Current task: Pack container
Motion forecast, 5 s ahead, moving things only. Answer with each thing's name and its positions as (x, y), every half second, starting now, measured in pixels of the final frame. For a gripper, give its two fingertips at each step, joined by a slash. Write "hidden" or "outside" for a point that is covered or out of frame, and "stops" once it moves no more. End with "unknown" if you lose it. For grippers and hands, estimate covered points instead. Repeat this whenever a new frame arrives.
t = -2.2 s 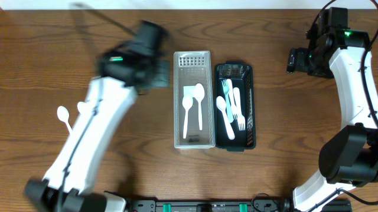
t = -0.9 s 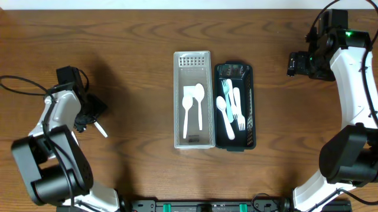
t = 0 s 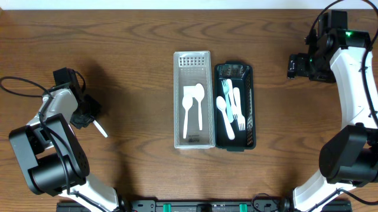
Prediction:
white plastic spoon: (92, 119) (97, 120) (120, 106) (180, 99) (196, 113) stops
white plastic spoon: (68, 126) hidden hidden (68, 126) (68, 126) (68, 126) (68, 126) (68, 126) (68, 126) (79, 120) (104, 106)
robot's left gripper: (89, 121)/(94, 116) (92, 119)/(92, 118) (113, 94)/(113, 94) (188, 91)/(189, 92) (189, 103)/(197, 105) (107, 79)/(129, 76) (36, 122)/(55, 103) (51, 132)/(69, 115) (64, 131)/(77, 122) (72, 126)/(72, 126) (98, 96)/(99, 96)

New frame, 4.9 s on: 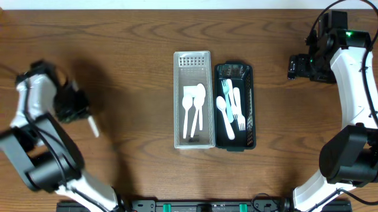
white plastic spoon: (89, 115) (166, 70) (180, 86) (191, 100) stops
robot's left gripper: (90, 113)/(91, 113) (169, 71)/(169, 71) (196, 91)/(196, 91) (184, 86)/(196, 90) (118, 49)/(150, 50) (77, 52)/(112, 49) (75, 100)/(110, 93) (83, 117)/(116, 110) stops
robot's right gripper: (290, 75)/(317, 78) (290, 74)/(317, 77) (290, 74)/(317, 77) (290, 73)/(317, 76) (294, 26)/(325, 30) (296, 40)/(329, 44) (296, 83)/(332, 87) (279, 125)/(309, 128) (280, 131)/(311, 134) (292, 126)/(327, 130) (282, 112)/(317, 112)

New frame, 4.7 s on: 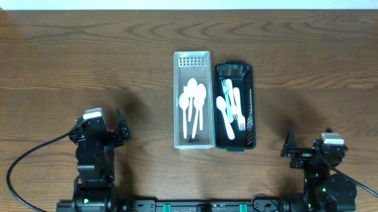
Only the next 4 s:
robot's left gripper: (84, 117)/(117, 110) (84, 117)/(117, 110) (84, 117)/(117, 110) (84, 117)/(117, 111) (82, 125)/(117, 120) (99, 120)/(131, 118) (107, 118)/(139, 121) (111, 118)/(142, 122) (111, 118)/(142, 122)
robot's right gripper: (290, 125)/(326, 128) (274, 117)/(307, 116) (269, 119)/(301, 117) stops

